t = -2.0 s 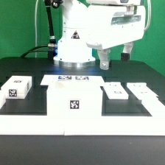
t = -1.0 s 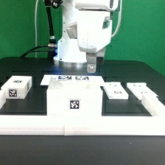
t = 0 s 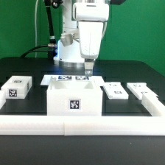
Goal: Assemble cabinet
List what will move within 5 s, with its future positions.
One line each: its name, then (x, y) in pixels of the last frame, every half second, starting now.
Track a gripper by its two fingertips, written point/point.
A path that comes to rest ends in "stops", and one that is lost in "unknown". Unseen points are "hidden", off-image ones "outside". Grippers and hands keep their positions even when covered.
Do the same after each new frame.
white open cabinet body: (75, 98) (75, 98) (75, 98) (75, 98) (69, 94) (71, 95) (81, 98) (91, 101) (107, 103) (126, 105) (130, 106)
gripper: (88, 75)/(88, 69) (85, 79)/(85, 73) (84, 88)/(85, 81) (84, 90)/(85, 85) (84, 88)/(85, 87) (84, 88)/(84, 87) (96, 89)/(96, 89) (100, 92)/(100, 92) (115, 95)/(115, 95) (130, 97)/(130, 96) (135, 98)/(134, 97)

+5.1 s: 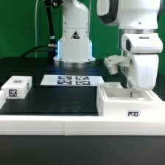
white cabinet door with handle: hidden (142, 91) (142, 91) (142, 91) (142, 91) (142, 91) (142, 91) (142, 91) (139, 85) (136, 80) (129, 79)
gripper: (135, 98)/(134, 97) (137, 102)/(130, 94) (137, 94)/(129, 86) (138, 79)/(134, 73) (139, 80)/(135, 74) (151, 86)/(144, 79) (147, 92)/(141, 83) (144, 91)/(141, 87) (143, 89)/(142, 88) (140, 78)/(140, 77) (126, 77)/(125, 77)

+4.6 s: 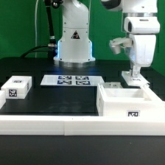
white cabinet door with handle: (135, 79) (127, 80) (128, 80) (130, 80) (130, 81) (130, 82) (132, 84) (134, 87) (136, 90) (138, 93) (137, 94)
gripper: (138, 76)/(137, 76) (126, 77)/(125, 77) (129, 76)/(129, 76) (130, 78)/(130, 77) (129, 78)/(129, 78) (130, 78)/(129, 77) (130, 80)/(130, 79) (134, 84)/(133, 83) (134, 85)/(134, 84) (137, 91)/(137, 90) (137, 91)/(136, 90)

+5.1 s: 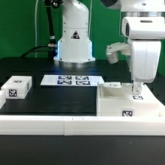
white open cabinet body: (128, 106) (128, 106) (128, 106) (128, 106) (128, 106) (128, 106) (114, 100) (109, 98) (108, 100) (108, 102) (108, 102)
white cabinet door with handle: (137, 94) (137, 94) (137, 94) (137, 94) (137, 94) (137, 94) (133, 88) (131, 86) (130, 87) stops
gripper: (137, 91)/(136, 90) (139, 96)/(134, 86) (138, 88)/(133, 79) (127, 64)/(123, 58) (118, 72)/(116, 65) (118, 82)/(115, 74) (116, 92)/(114, 83) (117, 93)/(115, 84) (115, 91)/(114, 87) (114, 89)/(114, 89) (113, 88)/(113, 87)

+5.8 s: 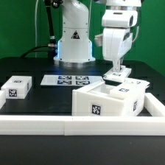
white open cabinet body: (108, 102) (108, 102) (108, 102) (108, 102) (109, 102) (111, 103) (113, 104) (122, 105) (129, 106) stops
white cabinet door with handle: (130, 88) (130, 88) (130, 88) (130, 88) (129, 88) (128, 88) (129, 88) (131, 88) (134, 89) stops
white cabinet door with handle: (118, 75) (118, 76) (118, 77) (117, 78) (115, 78) (112, 79) (110, 79) (106, 81) (107, 80) (110, 78) (110, 79)
gripper: (117, 71)/(118, 70) (116, 73)/(117, 72) (119, 73)/(119, 72) (117, 75)/(118, 74) (114, 75)/(115, 75) (112, 76)/(112, 75) (110, 76)/(110, 76) (104, 79)/(104, 78) (105, 79)/(105, 78) (110, 74)/(110, 74) (109, 76)/(109, 75)

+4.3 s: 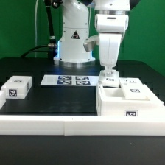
white cabinet door with handle: (109, 79) (110, 78) (110, 80) (110, 80) (109, 78) (109, 79) (110, 80) (110, 82) (113, 86) (115, 89) (117, 93)
gripper: (108, 75)/(108, 75) (109, 75)/(109, 75) (109, 77)/(109, 76) (109, 77)/(109, 76) (106, 74)/(106, 74) (107, 75)/(106, 74) (107, 77)/(107, 76) (106, 77)/(106, 77) (110, 83)/(109, 82) (112, 86)/(111, 85) (113, 88)/(112, 87)

